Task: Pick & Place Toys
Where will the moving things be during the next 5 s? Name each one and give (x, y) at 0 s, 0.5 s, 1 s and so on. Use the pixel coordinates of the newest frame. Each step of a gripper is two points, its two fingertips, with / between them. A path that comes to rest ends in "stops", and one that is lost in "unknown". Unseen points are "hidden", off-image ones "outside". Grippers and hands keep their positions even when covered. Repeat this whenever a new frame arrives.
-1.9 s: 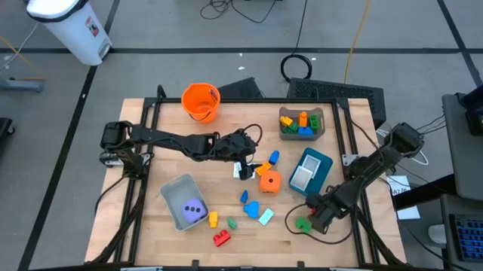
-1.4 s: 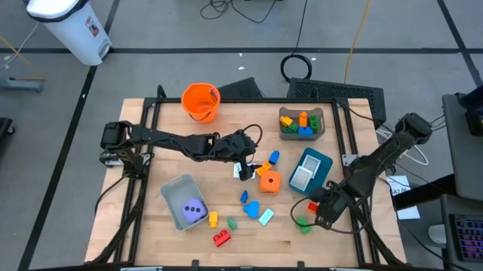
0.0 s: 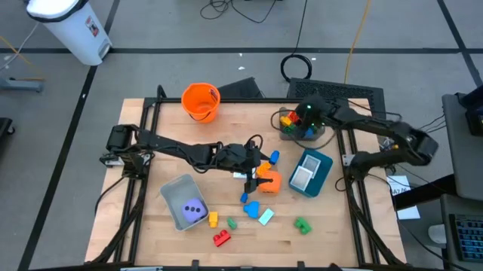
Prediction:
red toy brick: (294, 117) (287, 122) (287, 127) stops
robot's left gripper: (271, 159)/(272, 180) (270, 160)/(271, 181) (269, 161)/(270, 181) (270, 170)/(269, 192) (264, 179)/(262, 201) (262, 172)/(262, 194) (256, 174)/(255, 195) (239, 197)/(235, 218) (239, 206)/(232, 226) stops
robot's right gripper: (294, 122)/(298, 118) (288, 126)/(292, 121) (287, 129)/(291, 121) (279, 169)/(278, 158) (285, 194)/(280, 182) (285, 192)/(280, 180) (285, 214)/(281, 202) (280, 213)/(277, 201) (277, 206)/(274, 195) stops

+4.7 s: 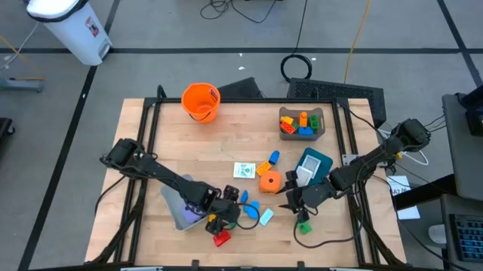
small green toy block: (232, 223) (232, 223) hidden hidden (245, 199) (252, 179) (258, 174) (259, 173) (273, 155) (291, 137) (309, 119)
robot's left gripper: (238, 205)/(229, 224) (240, 207)/(230, 225) (238, 212)/(232, 223) (239, 215)/(236, 220) (247, 195)/(245, 202) (255, 176)/(254, 183) (260, 172)/(259, 178) (260, 170)/(259, 179) (260, 157)/(259, 172) (262, 154)/(261, 170) (269, 156)/(269, 172)
robot's right gripper: (279, 206)/(276, 194) (279, 206)/(276, 195) (279, 206)/(276, 195) (279, 206)/(276, 195) (272, 208)/(269, 197) (260, 184)/(260, 171) (259, 180)/(259, 169) (259, 176)/(259, 171) (269, 163)/(270, 158) (298, 131)/(301, 128) (306, 120)/(309, 117)

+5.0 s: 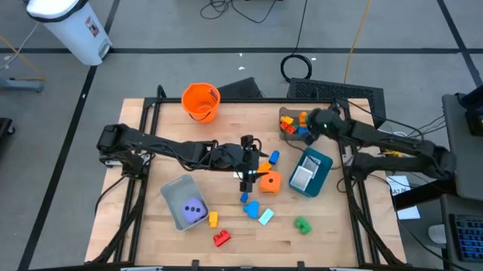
dark blue toy block: (244, 196) (244, 196) (244, 196) hidden hidden hidden hidden hidden hidden (257, 179) (263, 177)
robot's left gripper: (269, 156)/(269, 172) (271, 156)/(271, 171) (271, 156)/(271, 172) (255, 181)/(253, 195) (249, 183)/(252, 196) (245, 184)/(251, 196) (244, 190)/(249, 202) (240, 190)/(244, 198) (239, 186)/(241, 190) (254, 179)/(255, 184) (264, 174)/(265, 180)
robot's right gripper: (306, 120)/(309, 117) (311, 123)/(315, 120) (302, 123)/(307, 118) (290, 155)/(288, 148) (292, 181)/(290, 173) (290, 181)/(289, 172) (290, 179)/(289, 170) (289, 179)/(288, 171) (290, 180)/(289, 171) (289, 185)/(287, 176) (284, 181)/(282, 172)

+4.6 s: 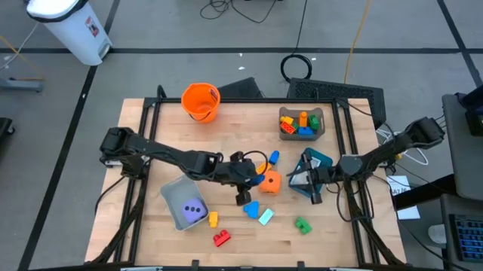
dark blue toy block: (257, 179) (264, 176) (268, 176) (270, 175) (270, 174) (270, 175) (285, 148) (299, 126) (305, 126) (304, 130) (305, 130)
robot's left gripper: (258, 178)/(259, 183) (265, 174)/(266, 179) (268, 175)/(269, 181) (269, 175)/(270, 181) (271, 173)/(271, 180) (272, 171)/(271, 184) (264, 158)/(265, 174) (263, 159)/(265, 174) (267, 159)/(269, 173) (263, 161)/(264, 176) (254, 184)/(253, 199)
robot's right gripper: (289, 186)/(287, 177) (282, 180)/(280, 171) (273, 178)/(272, 169) (272, 179)/(271, 170) (272, 177)/(271, 173) (273, 177)/(272, 174) (281, 158)/(281, 155) (298, 126)/(300, 124) (303, 124)/(307, 122) (292, 128)/(296, 123) (287, 155)/(285, 148)

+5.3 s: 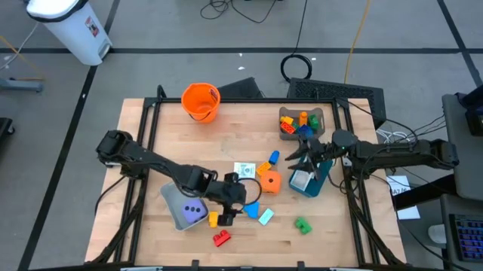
large light blue toy block: (251, 209) (251, 209) (251, 209) (253, 209) (253, 205) (255, 188) (258, 165) (259, 156) (259, 152) stops
robot's left gripper: (246, 197)/(245, 212) (245, 199)/(244, 213) (247, 203)/(246, 216) (250, 205)/(249, 215) (251, 202)/(251, 208) (252, 185)/(252, 191) (256, 158)/(256, 165) (257, 149)/(257, 155) (255, 147)/(255, 153) (255, 144)/(255, 151) (256, 144)/(257, 154)
robot's right gripper: (288, 166)/(286, 159) (290, 181)/(288, 175) (290, 179)/(288, 172) (290, 178)/(288, 172) (290, 178)/(288, 172) (290, 170)/(288, 163) (284, 158)/(282, 154) (273, 154)/(270, 147) (262, 156)/(258, 147) (259, 153)/(257, 147) (259, 152)/(258, 148)

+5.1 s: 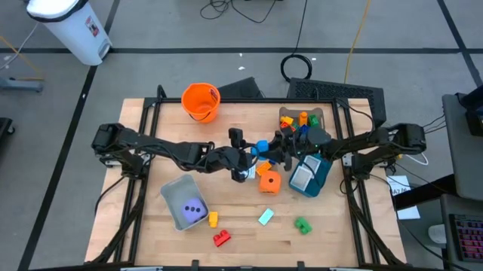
large light blue toy block: (260, 150) (270, 139) (289, 120) (293, 116) (293, 116) (294, 119) stops
robot's left gripper: (256, 145)/(257, 155) (251, 145)/(252, 157) (252, 145)/(255, 156) (259, 146)/(261, 156) (261, 149)/(262, 160) (260, 153)/(260, 164) (260, 172)/(258, 183) (250, 191)/(249, 201) (236, 204)/(236, 215) (227, 214)/(227, 224) (219, 212)/(219, 221)
robot's right gripper: (259, 152)/(258, 148) (268, 143)/(268, 138) (288, 121)/(292, 116) (290, 118)/(294, 114) (290, 117)/(296, 112) (283, 122)/(287, 116) (275, 166)/(272, 157) (276, 195)/(272, 184) stops

